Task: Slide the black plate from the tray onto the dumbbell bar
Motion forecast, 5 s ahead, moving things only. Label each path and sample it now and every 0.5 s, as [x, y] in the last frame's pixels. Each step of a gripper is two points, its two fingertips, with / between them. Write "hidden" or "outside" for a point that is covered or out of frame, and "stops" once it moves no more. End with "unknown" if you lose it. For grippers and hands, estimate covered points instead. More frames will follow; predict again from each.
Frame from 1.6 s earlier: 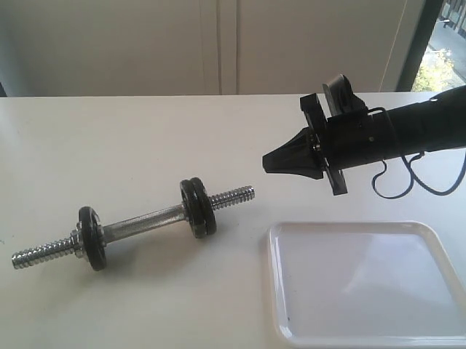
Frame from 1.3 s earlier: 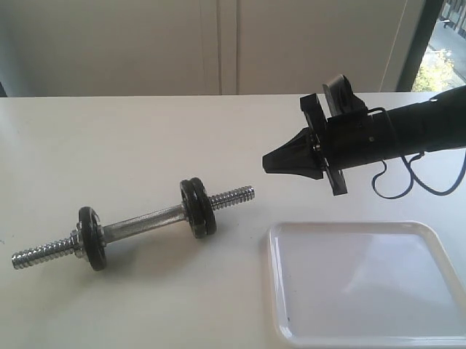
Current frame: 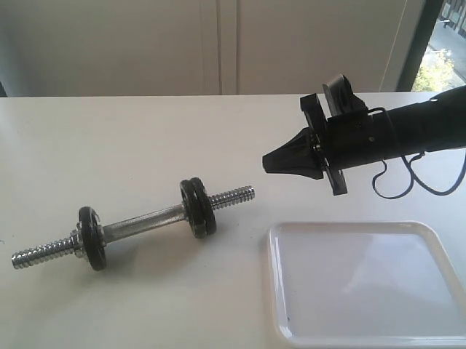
robot's right gripper: [259, 167]/[259, 167] [284, 96]/[284, 96] outside outside outside outside outside outside outside stops

